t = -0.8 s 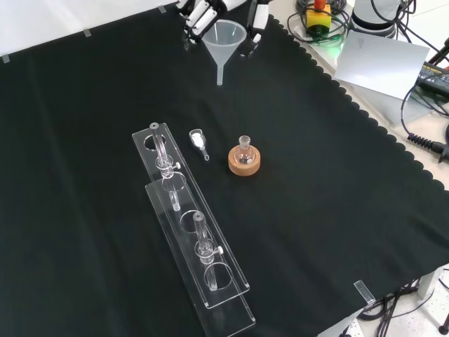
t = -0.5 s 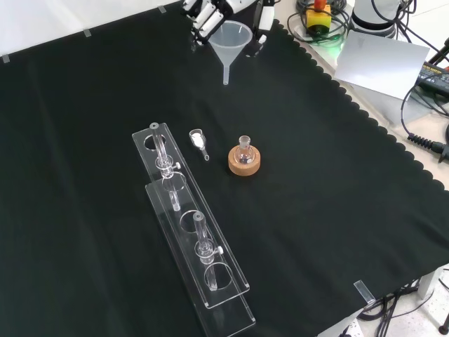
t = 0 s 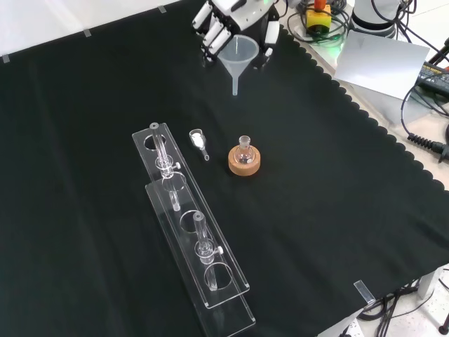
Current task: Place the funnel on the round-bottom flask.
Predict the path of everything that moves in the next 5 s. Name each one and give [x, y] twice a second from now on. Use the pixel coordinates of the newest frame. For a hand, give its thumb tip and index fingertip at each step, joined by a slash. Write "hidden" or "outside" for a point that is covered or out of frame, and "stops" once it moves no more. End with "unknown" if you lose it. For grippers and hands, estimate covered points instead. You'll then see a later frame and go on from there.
translucent plastic funnel: [237, 58] [246, 75] [255, 91] [246, 94] [239, 97] [245, 107] [247, 112] [246, 112] [244, 111] stops
white five-fingered robot hand: [260, 67]/[206, 65] [267, 83]/[215, 85] [275, 98]/[225, 103] [267, 101]/[217, 106] [260, 103]/[211, 108] [266, 113]/[217, 118] [269, 118]/[219, 124] [268, 117]/[218, 124] [266, 116]/[216, 123] stops

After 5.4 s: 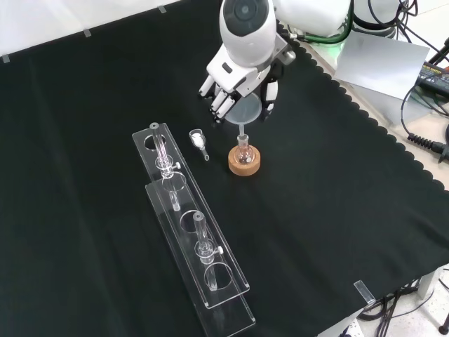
translucent plastic funnel: [243, 114] [243, 117] [245, 119] [246, 122] [246, 124] [246, 124] [246, 125] [242, 128] stops
white five-fingered robot hand: [264, 119]/[216, 126] [265, 123]/[217, 129] [266, 125]/[217, 132] [267, 128]/[218, 135] [267, 129]/[219, 136] [267, 130]/[219, 137] [266, 131]/[218, 138] [265, 131]/[212, 140] [267, 123]/[211, 129] [270, 112]/[211, 114] [273, 103]/[212, 102]

